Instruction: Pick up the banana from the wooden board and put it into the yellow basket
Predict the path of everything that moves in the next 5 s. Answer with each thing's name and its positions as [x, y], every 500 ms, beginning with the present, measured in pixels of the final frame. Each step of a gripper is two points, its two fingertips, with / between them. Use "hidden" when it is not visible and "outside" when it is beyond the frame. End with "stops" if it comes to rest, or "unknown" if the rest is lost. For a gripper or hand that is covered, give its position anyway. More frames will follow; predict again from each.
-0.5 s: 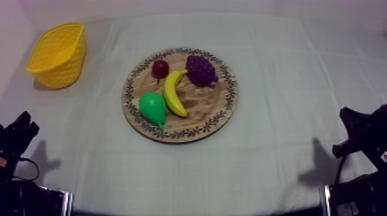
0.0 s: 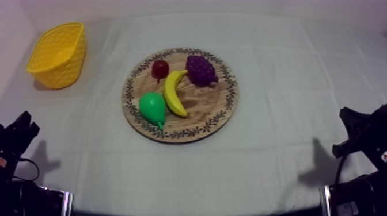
yellow banana: [172, 93] [172, 93] [172, 93] [172, 93] [172, 93] [172, 93] [172, 93] [171, 93] [172, 94] [173, 91] [175, 84]
robot's left gripper: [28, 115]/[28, 115] [33, 105]/[33, 105] [45, 78]/[45, 78] [96, 62]/[96, 62] [140, 67]/[140, 67] [159, 55]/[159, 55] [154, 65]/[177, 62] [154, 77]/[184, 75] [160, 87]/[187, 87] [165, 95]/[183, 95] [166, 89]/[180, 89]

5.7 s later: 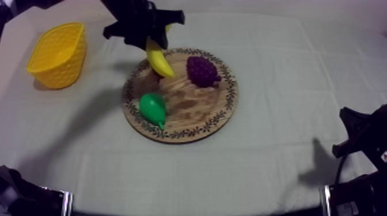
yellow banana: [156, 52] [104, 39] [65, 37] [52, 44] [58, 60] stops
robot's left gripper: [148, 50]/[164, 48] [96, 44]/[110, 39] [58, 42]/[70, 36] [40, 44]/[51, 38] [38, 47]/[55, 39] [35, 53]/[49, 45] [34, 59]/[39, 56] [42, 78]/[42, 78] [42, 103]/[43, 103] [44, 124]/[44, 124] [36, 119]/[37, 119]

